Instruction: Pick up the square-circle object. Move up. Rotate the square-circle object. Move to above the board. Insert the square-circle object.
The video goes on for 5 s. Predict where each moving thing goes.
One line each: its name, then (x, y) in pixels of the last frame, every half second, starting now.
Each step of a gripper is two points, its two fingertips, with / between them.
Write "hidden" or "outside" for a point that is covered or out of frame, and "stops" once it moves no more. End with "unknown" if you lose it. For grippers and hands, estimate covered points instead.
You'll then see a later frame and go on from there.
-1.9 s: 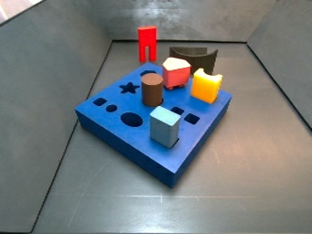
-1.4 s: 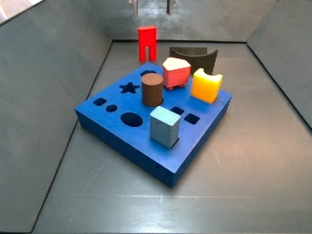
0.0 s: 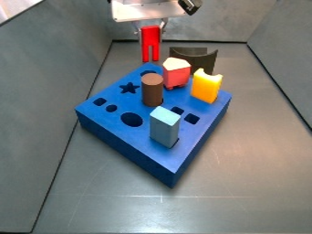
red two-pronged square-circle block: (151, 42) (151, 42) (150, 37) (148, 21) (140, 7) (136, 0) stops
gripper: (157, 42)/(145, 44) (158, 42)/(147, 43) (157, 35)/(146, 36) (154, 22)/(142, 23) (148, 3)/(134, 4) outside outside outside outside outside outside

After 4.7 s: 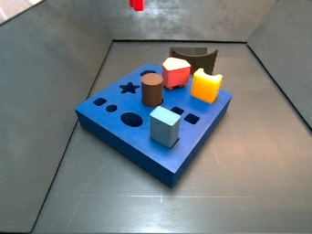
red two-pronged square-circle block: (136, 0) (135, 0) (135, 0) (135, 0) (135, 0) (135, 0) (135, 0) (134, 5) (135, 25) (136, 45) (137, 51)
gripper: outside outside outside outside outside outside outside (128, 3)/(143, 3) (129, 28)/(144, 28) (131, 46)/(144, 46) (124, 50)/(153, 50)

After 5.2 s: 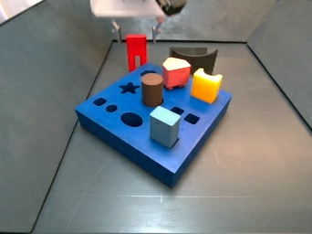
gripper: (123, 43)/(153, 43) (121, 24)/(153, 24) (121, 26)/(152, 22) (123, 28)/(149, 21) (127, 29)/(145, 20) (132, 30)/(141, 19) (138, 30)/(136, 19) (144, 29)/(131, 20) (148, 28)/(126, 21) (151, 26)/(123, 22) (152, 25)/(121, 24)

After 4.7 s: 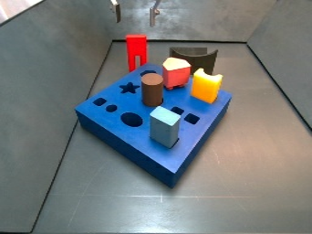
red two-pronged square-circle block: (137, 53) (137, 53) (137, 53) (137, 50) (142, 35) (149, 13) (154, 0) hidden hidden hidden hidden
gripper: (152, 26)/(122, 23) (152, 25)/(121, 25) (151, 42)/(121, 41) (144, 52)/(131, 52) (151, 36)/(137, 36) (158, 11)/(143, 12) outside outside outside outside outside

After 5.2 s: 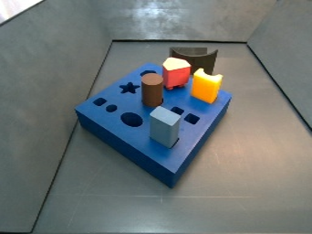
red two-pronged square-circle block: hidden hidden hidden (107, 49) (103, 66) (101, 76) (101, 82) (100, 85) (100, 85) (102, 84) (104, 79)
light blue rectangular block: (165, 127) (165, 127) (165, 127) (165, 127) (165, 127) (165, 127) (165, 127) (165, 127) (165, 127) (164, 126) (161, 122)
gripper: outside outside (138, 21)/(117, 15) (119, 54)/(101, 48) (112, 70)/(96, 64) (111, 84)/(96, 77) (111, 84)/(96, 78) (111, 84)/(96, 77) (111, 84)/(96, 77) (113, 82)/(98, 75) (116, 78)/(102, 72)

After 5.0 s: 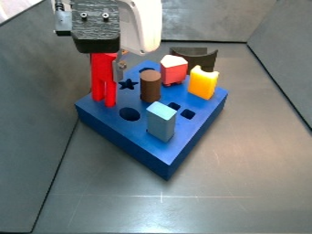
red two-pronged square-circle block: (104, 79) (104, 79) (100, 80) (98, 79) (97, 78) (100, 82) (104, 90) (106, 94) (107, 96) (107, 98) (107, 100)
blue board with shaped holes: (151, 112) (151, 111) (149, 109) (149, 109) (146, 102) (149, 106) (156, 115) (157, 117) stops
brown cylinder: (150, 86) (150, 85) (148, 84) (148, 83) (145, 78) (149, 81) (156, 88) (157, 90) stops
light blue rectangular block: (161, 122) (162, 120) (161, 117) (161, 116) (164, 107) (170, 111) (177, 122) (178, 125) stops
pink three-pronged block: (174, 70) (173, 69) (169, 67) (169, 67) (162, 62) (165, 64) (174, 70) (176, 71) stops
yellow arch block: (203, 83) (202, 82) (198, 79) (198, 78) (191, 70) (195, 73) (205, 81) (208, 82) stops
gripper: (116, 78)/(102, 72) (116, 78)/(102, 72) (112, 80)/(98, 74) (109, 79)/(96, 75) (106, 80)/(91, 77) (110, 83)/(96, 79) (116, 91)/(101, 88) (119, 93)/(104, 88) (119, 94)/(104, 89) (121, 95)/(106, 90) (128, 94)/(113, 89)

